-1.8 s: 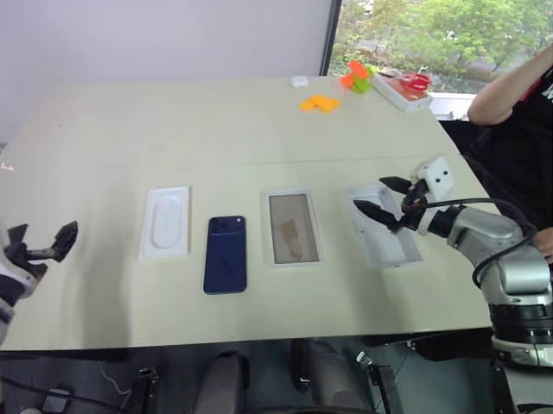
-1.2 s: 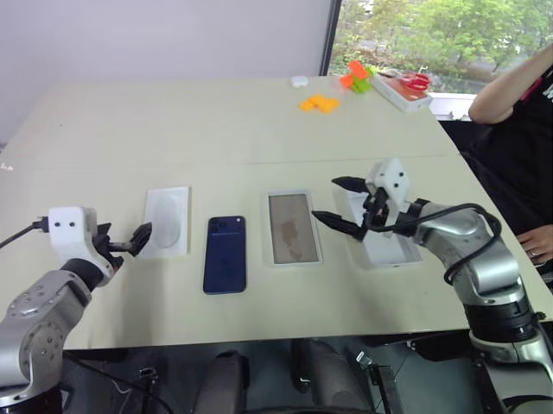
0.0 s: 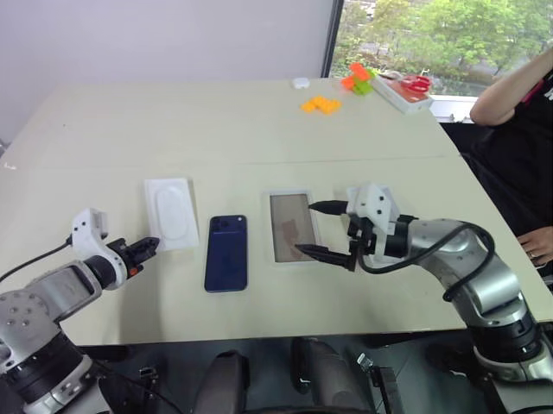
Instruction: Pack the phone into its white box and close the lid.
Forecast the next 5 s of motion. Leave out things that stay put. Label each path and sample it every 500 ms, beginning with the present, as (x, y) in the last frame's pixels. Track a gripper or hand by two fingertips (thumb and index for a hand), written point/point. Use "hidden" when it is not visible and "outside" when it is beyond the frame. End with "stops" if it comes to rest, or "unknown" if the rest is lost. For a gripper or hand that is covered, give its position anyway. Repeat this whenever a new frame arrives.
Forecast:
white insert tray: (171, 214) (208, 212) (255, 212) (294, 213) (298, 222) (297, 226) (296, 226) stops
left gripper: (159, 240)/(156, 251) (196, 235)/(194, 245) (243, 234)/(243, 242) (282, 234)/(283, 240) (291, 234)/(283, 244) (284, 225)/(264, 243) (241, 232)/(218, 235) (201, 268)/(173, 241) (200, 264)/(170, 238) (198, 260)/(168, 236) (195, 258)/(168, 246)
right gripper: (295, 246)/(308, 206) (297, 243)/(311, 204) (301, 240)/(315, 202) (304, 238)/(318, 201) (304, 238)/(318, 201) (310, 232)/(325, 196) (307, 221)/(321, 195) (284, 213)/(287, 208) (282, 208)/(285, 203) (281, 202)/(283, 199) (270, 214)/(272, 210)

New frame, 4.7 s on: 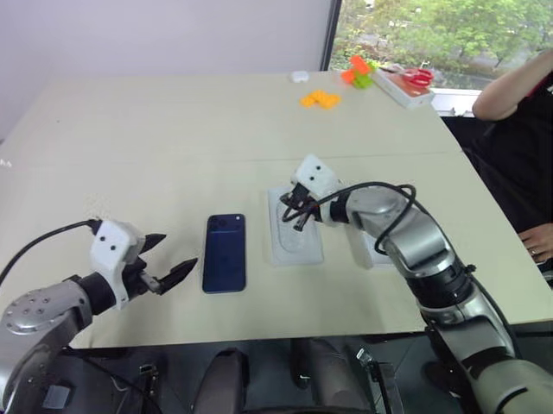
left gripper: (198, 258)/(167, 235) (197, 262)/(176, 255) (201, 273)/(195, 278) (209, 271)/(203, 279) (221, 267)/(215, 273) (230, 257)/(224, 265) (236, 252)/(230, 260) (238, 249)/(232, 258) (240, 245)/(234, 255) (240, 241)/(235, 254) (229, 244)/(226, 252)
right gripper: (280, 200)/(282, 197) (266, 225)/(268, 220) (256, 251)/(257, 245) (241, 256)/(242, 250) (238, 256)/(239, 250) (242, 252)/(242, 246) (246, 249)/(246, 243) (249, 246)/(249, 240) (248, 244)/(248, 238) (244, 243)/(244, 237) (239, 249)/(239, 243)

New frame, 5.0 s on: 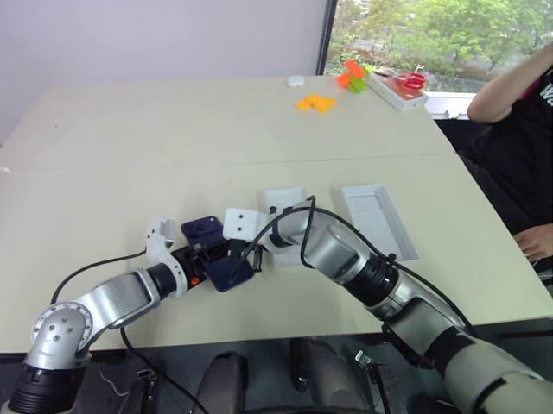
white insert tray: (290, 226) (290, 226) (293, 225) (297, 226) (299, 225) (301, 225) (304, 224) (301, 225) hidden hidden hidden
dark blue phone: (218, 253) (220, 250) (223, 246) (250, 234) (290, 219) (301, 221) (303, 223) (296, 226) (299, 226) stops
left gripper: (229, 244)/(226, 252) (221, 246)/(218, 253) (214, 245)/(213, 252) (241, 234)/(240, 240) (283, 217)/(280, 223) (291, 219)/(289, 225) (294, 221)/(291, 227) (303, 210)/(283, 228) (259, 202)/(241, 215) (217, 224)/(214, 229) (251, 233)/(249, 237)
right gripper: (239, 249)/(239, 243) (240, 248)/(240, 242) (244, 234)/(244, 228) (285, 222)/(286, 218) (333, 227)/(334, 225) (355, 235)/(356, 232) (353, 235)/(353, 232) (350, 234)/(351, 231) (344, 230)/(345, 227) (336, 226)/(336, 224) (333, 232)/(334, 230)

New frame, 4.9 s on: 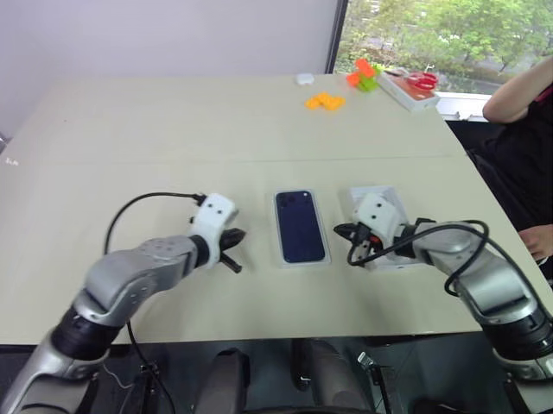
dark blue phone: (301, 227) (304, 229) (312, 239) (315, 244) (315, 244) (315, 244) (314, 244) (313, 244) (309, 244) hidden hidden
white box base: (300, 228) (304, 231) (312, 241) (316, 245) (316, 246) (316, 246) (314, 246) stops
white box lid with phone picture: (385, 226) (385, 226) (385, 226) (385, 226) (385, 226) (385, 226) (371, 214) (308, 182) (262, 230) (278, 235) (294, 240)
left gripper: (245, 232)/(243, 235) (276, 239)/(274, 242) (288, 251)/(286, 254) (288, 256)/(286, 259) (266, 238)/(265, 240) (267, 256)/(266, 259) (265, 255)/(264, 257) (237, 230)/(235, 233) (222, 215)/(220, 217) (226, 218)/(224, 220) (230, 221)/(228, 223)
right gripper: (334, 230)/(334, 228) (331, 241)/(332, 238) (339, 254)/(339, 251) (346, 255)/(347, 253) (358, 227)/(370, 215) (355, 230)/(372, 222) (346, 226)/(352, 223) (297, 191)/(303, 194) (254, 224)/(262, 230) (291, 217)/(298, 220) (328, 210)/(334, 210)
human hand: (519, 232)/(525, 243) (520, 233)/(526, 243) (518, 232)/(525, 243) (517, 231)/(523, 242) (519, 231)/(525, 242) (519, 230)/(525, 242) (517, 230)/(523, 241) (515, 229)/(522, 241) (509, 226)/(519, 241) stops

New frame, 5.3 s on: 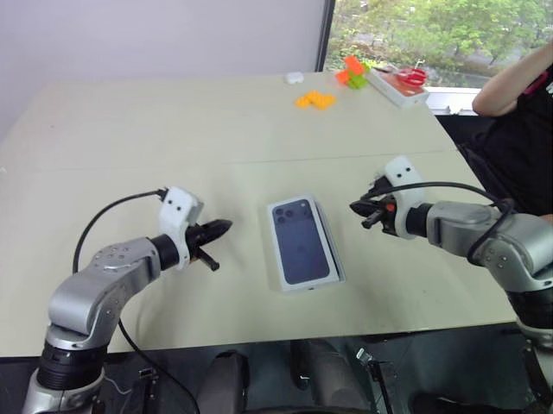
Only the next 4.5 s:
white box lid with phone picture: (303, 243) (309, 242) (312, 242) (312, 242) (314, 241) (318, 241) (319, 241) (319, 241) (318, 242) (314, 242)
left gripper: (232, 223)/(231, 225) (271, 249)/(270, 251) (287, 247)/(285, 249) (286, 246)/(284, 249) (281, 249)/(279, 251) (290, 246)/(289, 248) (290, 245)/(289, 248) (295, 233)/(293, 235) (303, 213)/(301, 216) (276, 209)/(275, 212)
right gripper: (350, 206)/(356, 204) (338, 228)/(340, 225) (335, 238)/(337, 236) (336, 241)/(338, 238) (338, 238)/(340, 236) (342, 238)/(343, 235) (343, 240)/(344, 237) (340, 253)/(341, 251) (334, 267)/(336, 265) (338, 238)/(340, 235)

